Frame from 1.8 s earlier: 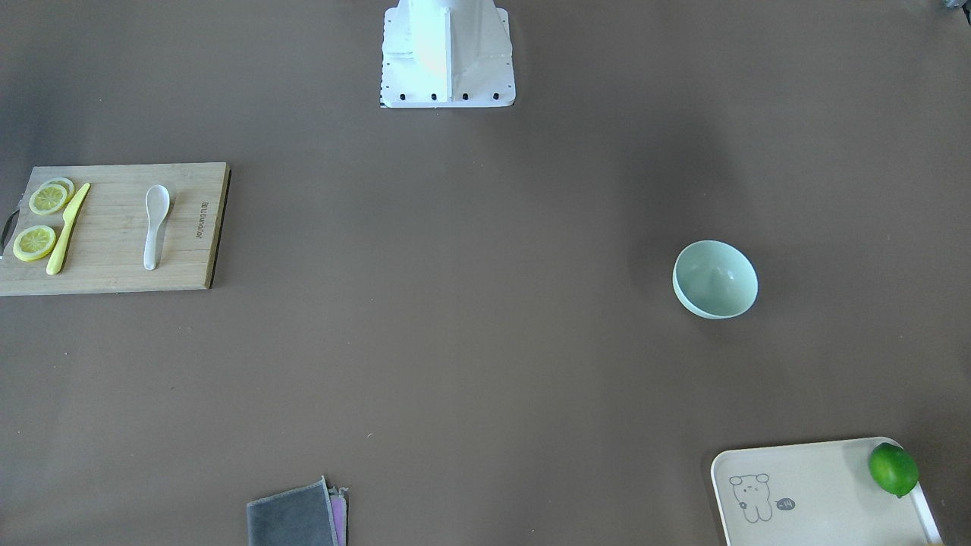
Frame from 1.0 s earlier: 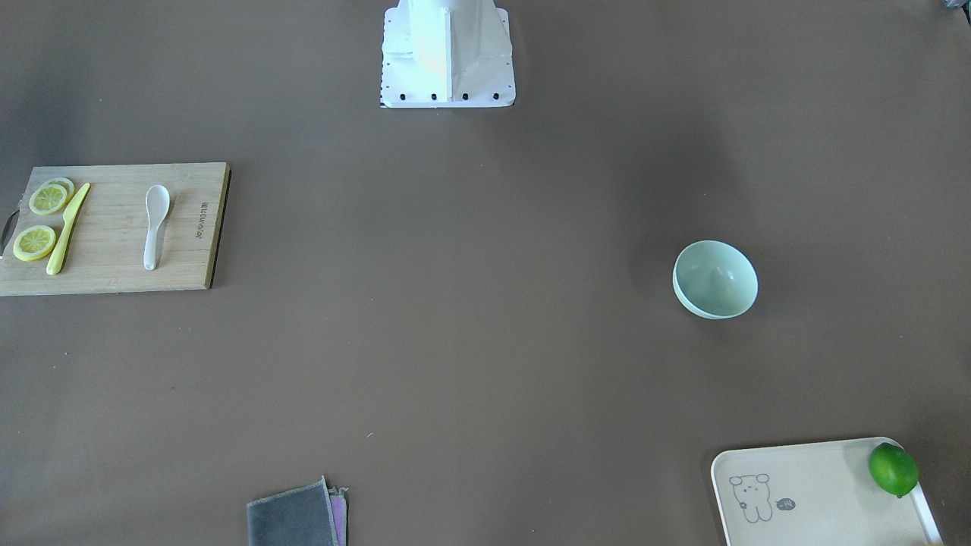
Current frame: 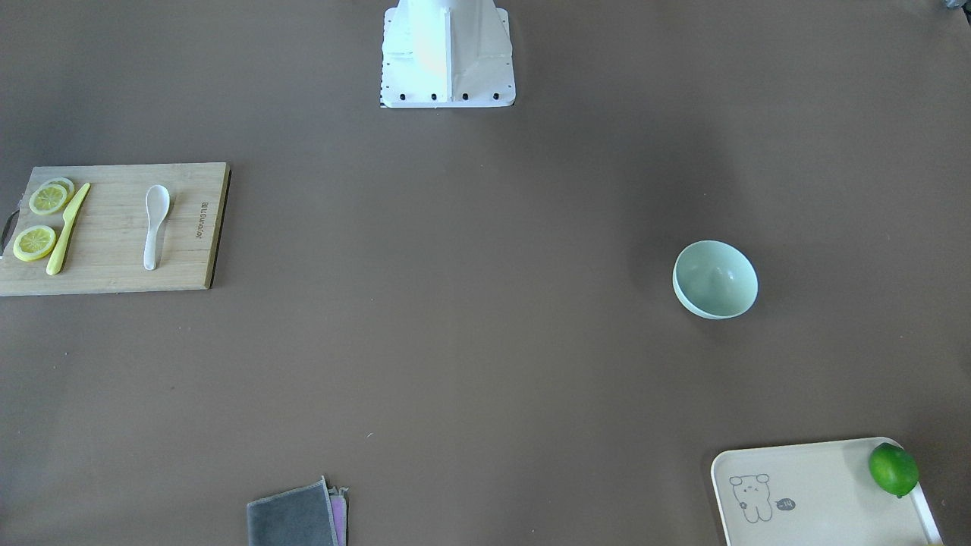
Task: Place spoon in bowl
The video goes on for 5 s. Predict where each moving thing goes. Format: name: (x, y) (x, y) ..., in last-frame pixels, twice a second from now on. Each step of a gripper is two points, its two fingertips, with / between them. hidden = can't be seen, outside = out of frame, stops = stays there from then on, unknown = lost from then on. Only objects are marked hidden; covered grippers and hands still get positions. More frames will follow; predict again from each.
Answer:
pale green bowl: (715, 279) (715, 279) (715, 279) (715, 279) (710, 280) (678, 278) (599, 271) (531, 262) (475, 249) (448, 243) (449, 243)
robot's left gripper: outside outside/(944, 246) (879, 277)/(823, 259) (795, 299)/(748, 283) (756, 299)/(731, 291) (730, 295)/(728, 294) (659, 298)/(657, 297) (552, 264)/(549, 263) (499, 248)/(497, 248) (493, 252)/(483, 251) (586, 264)/(534, 254)
robot's right gripper: outside outside (44, 266)/outside (57, 266)/outside (58, 267)/outside (57, 267)/outside (56, 267)/outside (54, 267)/outside (55, 268)/outside (71, 266)/(2, 271) (123, 245)/(59, 250)

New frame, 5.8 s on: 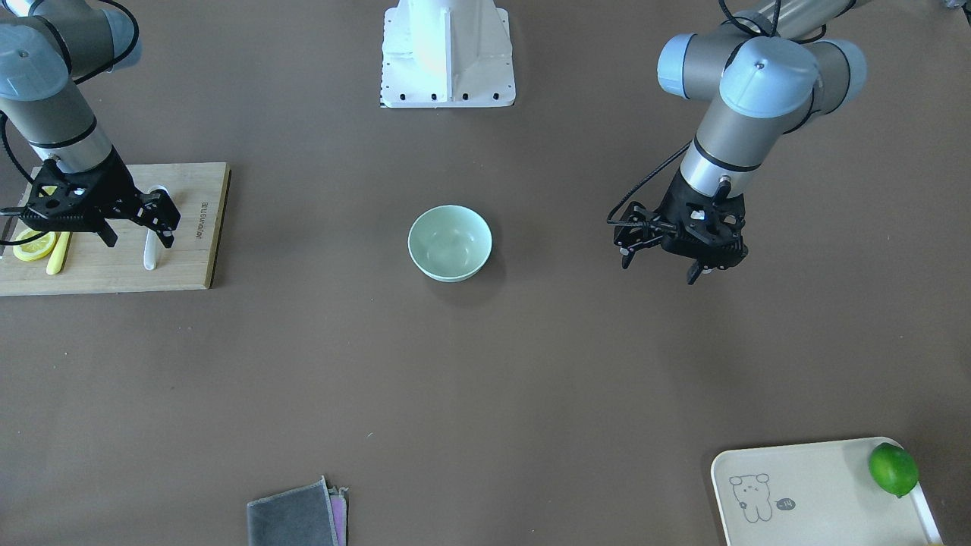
white ceramic spoon: (155, 223) (155, 222) (155, 222) (164, 219) (198, 210) (233, 201) (331, 196) (386, 209) (413, 228) (440, 247) (442, 258)
robot's left gripper: (686, 280)/(627, 266) (687, 280)/(628, 266) (687, 280)/(628, 266) (688, 280)/(629, 267) (689, 280)/(630, 267) (700, 283)/(641, 269) (792, 303)/(728, 286) (823, 309)/(759, 293) stops
robot's right gripper: (173, 247)/(119, 247) (175, 262)/(131, 263) (163, 262)/(155, 262) (161, 259)/(153, 259) (170, 252)/(165, 252) (242, 241)/(237, 241) (334, 234)/(330, 233) (416, 246)/(412, 245) (418, 267)/(415, 266) (429, 281)/(424, 280) (449, 243)/(404, 236)

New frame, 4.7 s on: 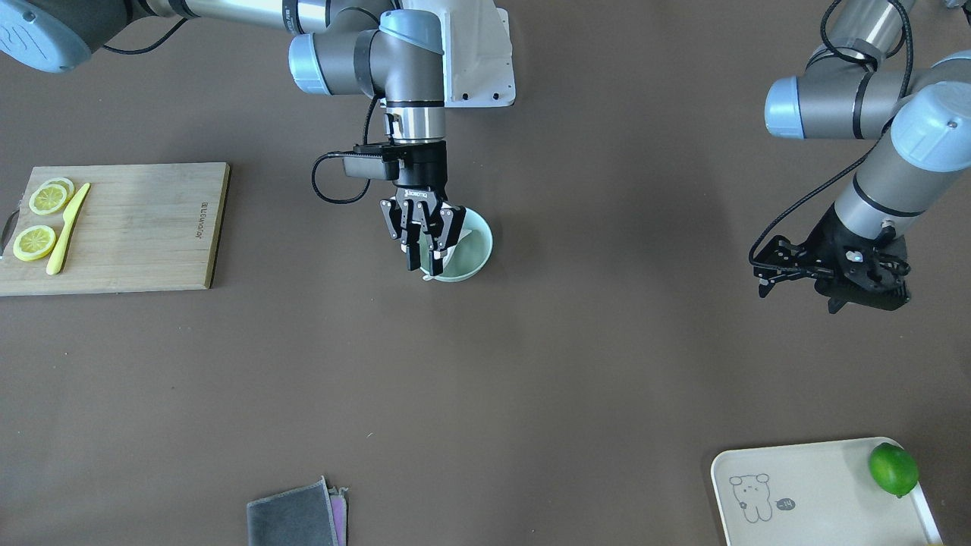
robot's left gripper: (827, 308)/(764, 293) (830, 307)/(766, 292) (944, 303)/(871, 286) outside outside outside outside stops
robot's right gripper: (438, 276)/(421, 272) (441, 227)/(388, 219) (325, 234)/(260, 228) (143, 247)/(63, 252) outside outside outside stops

